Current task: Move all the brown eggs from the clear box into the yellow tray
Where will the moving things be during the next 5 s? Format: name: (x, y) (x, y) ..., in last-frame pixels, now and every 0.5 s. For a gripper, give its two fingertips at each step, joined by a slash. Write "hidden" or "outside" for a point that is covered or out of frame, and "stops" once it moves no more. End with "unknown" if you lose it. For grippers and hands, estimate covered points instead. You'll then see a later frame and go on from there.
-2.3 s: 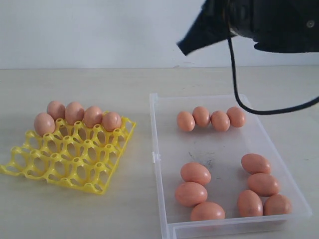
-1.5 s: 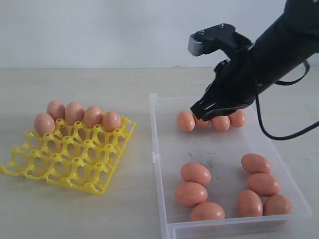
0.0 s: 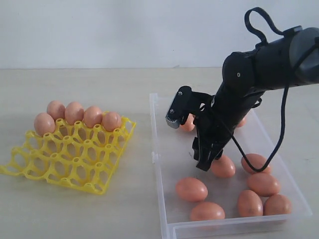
brown egg: (222, 166) (224, 164) (225, 163) (227, 163) (229, 163) (228, 162) (229, 162) (229, 161) (229, 159) (228, 158) (223, 152)
brown egg: (191, 189) (195, 176) (197, 171) (198, 170) (194, 169) (197, 168) (199, 168) (199, 168) stops
robot's right gripper: (198, 159)/(203, 141) (199, 163)/(209, 147) (211, 164)/(222, 138) (217, 167)/(236, 145) (211, 169)/(237, 153) (212, 167)/(237, 155) (214, 167)/(237, 156) (212, 165)/(230, 148) (215, 167)/(226, 146) (214, 164)/(220, 141) (215, 164)/(223, 144)

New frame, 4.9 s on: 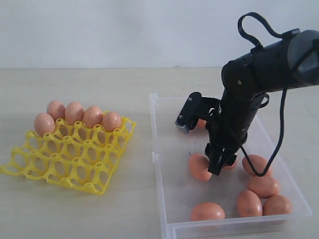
brown egg: (227, 159) (207, 123) (159, 78) (107, 87) (74, 110) (62, 114) (59, 114) (59, 117) (60, 117) (63, 126) (64, 128)
brown egg: (200, 167) (203, 163) (206, 164) (211, 178) (219, 192) (221, 193) (225, 184) (238, 175) stops
robot's right gripper: (215, 165)/(222, 144) (193, 128)/(207, 112) (149, 87)/(167, 69) (94, 98)/(108, 74) (65, 127)/(72, 101) (55, 124)/(62, 101) (52, 123)/(58, 100) (54, 127)/(59, 104) (54, 126)/(60, 104) (52, 129)/(62, 100) (31, 85)/(36, 78)

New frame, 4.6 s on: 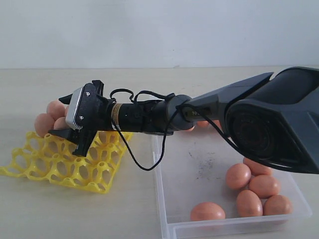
brown egg: (238, 176) (238, 176) (238, 176) (238, 176) (238, 176) (238, 176) (238, 176) (237, 176) (235, 175) (235, 168) (241, 168)
brown egg: (207, 213) (207, 213) (207, 213) (207, 213) (207, 213) (207, 213) (207, 213) (207, 213) (207, 213) (207, 211) (203, 195)
robot's right gripper: (53, 130)/(62, 100) (27, 77)/(28, 76) (40, 90)/(40, 90) (108, 43)/(108, 43) (278, 52)/(278, 52) (244, 120)/(244, 120) (227, 160)/(246, 146) (224, 167)/(252, 164) (223, 185)/(250, 185) (217, 178)/(241, 174) (226, 185)/(244, 171)

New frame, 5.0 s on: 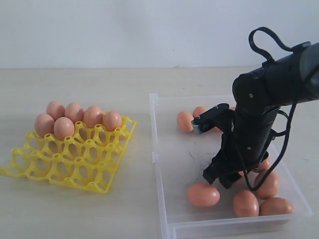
brown egg: (241, 168) (240, 167) (235, 162) (213, 131) (187, 86) (142, 71) (103, 75) (76, 95) (72, 106) (77, 115) (80, 118)
brown egg: (257, 162) (255, 158) (253, 154) (253, 152) (253, 152) (253, 152) hidden (253, 152) stops
brown egg: (203, 195) (202, 170) (201, 146) (203, 132) (203, 132) (203, 132) (203, 132) hidden (203, 132) stops
robot's right gripper: (226, 185)/(244, 171) (224, 175)/(240, 160) (227, 176)/(239, 160) (199, 141)/(214, 129) (178, 97)/(196, 86) (124, 73)/(144, 55) (80, 91)/(97, 70) (61, 99)/(76, 82) (56, 115)/(68, 100) (67, 123)/(79, 111) (68, 123)/(80, 111)

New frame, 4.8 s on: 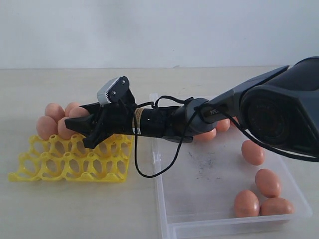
brown egg: (80, 118) (80, 118) (80, 118) (80, 118) (80, 122) (80, 122) (80, 123) (82, 124) (85, 127) (86, 127) (88, 127)
robot's right gripper: (68, 123)/(80, 111) (68, 123)/(80, 111) (68, 123)/(80, 111) (69, 125)/(81, 113) (69, 129)/(81, 117) (69, 128)/(81, 117) (69, 128)/(81, 118) (69, 130)/(81, 119) (69, 130)/(81, 119) (65, 130)/(85, 114) (65, 114)/(73, 106)

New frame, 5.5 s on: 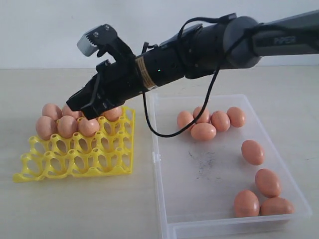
brown egg: (253, 152) (253, 152) (253, 152) (249, 151) (243, 150) (240, 149) (239, 149) (238, 147) (226, 126) (169, 76) (127, 96)
brown egg: (203, 132) (203, 132) (203, 132) (203, 132) (203, 132) (204, 132) (204, 133) (204, 135) (205, 140) (207, 138) (211, 137)
robot's right gripper: (70, 103)/(70, 103) (144, 80)/(144, 80) (246, 116)/(246, 116) (259, 138)/(261, 138) (234, 156)/(256, 146) (233, 150)/(254, 140) (227, 149)/(246, 138) (223, 151)/(239, 140) (218, 127)/(233, 118) (149, 77)/(166, 65) (107, 100)/(118, 87)

